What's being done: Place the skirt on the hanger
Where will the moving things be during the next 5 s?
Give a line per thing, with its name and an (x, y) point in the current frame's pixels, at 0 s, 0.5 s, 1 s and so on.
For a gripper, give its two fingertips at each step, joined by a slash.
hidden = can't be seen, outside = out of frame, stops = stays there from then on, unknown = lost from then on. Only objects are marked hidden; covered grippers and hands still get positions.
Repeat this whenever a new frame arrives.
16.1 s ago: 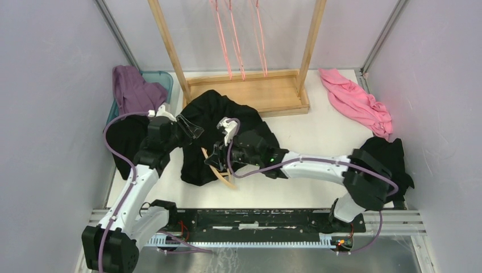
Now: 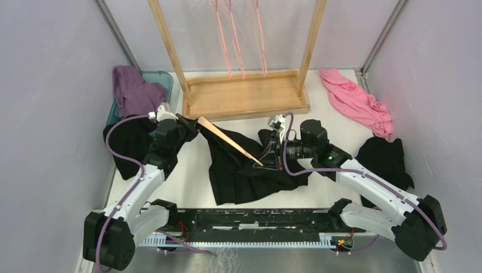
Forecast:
wooden clip hanger: (233, 144) (230, 145) (227, 145) (224, 146) (221, 146) (218, 147) (215, 147) (212, 148) (209, 148) stops
right gripper: (255, 166)/(259, 161) (250, 170)/(255, 165) (246, 175)/(251, 170) (242, 179)/(247, 174) (238, 183)/(243, 179) (234, 187)/(239, 183) (229, 192)/(234, 188) (225, 196)/(230, 193) (221, 200)/(226, 197) (218, 203)/(223, 200) (217, 203)/(222, 200)

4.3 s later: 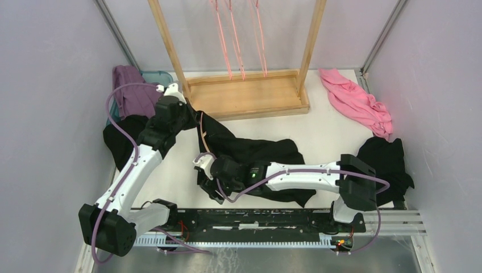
black skirt: (252, 161) (253, 162) (253, 163) (253, 164) (253, 165) (253, 166) (254, 167) (251, 164) (247, 159) (243, 154) (241, 155)
wooden clip hanger: (207, 149) (207, 150) (208, 151) (208, 152) (209, 153) (209, 154) (209, 156) (212, 154) (215, 151) (219, 148) (218, 145)
left gripper: (198, 116)/(195, 121) (198, 116)/(195, 122) (198, 116)/(195, 122) (197, 116)/(194, 122) (197, 117)/(194, 122) (197, 117)/(194, 122) (197, 117)/(194, 122) (195, 116)/(192, 122) (192, 115)/(189, 121) stops
right gripper: (218, 203)/(224, 200) (217, 203)/(223, 200) (216, 203)/(222, 200) (215, 204)/(221, 201) (214, 204)/(219, 201) (213, 204)/(218, 201) (212, 204)/(217, 201) (217, 199)/(222, 197) (226, 189)/(231, 188) (235, 178)/(239, 178) (241, 162)/(244, 163)

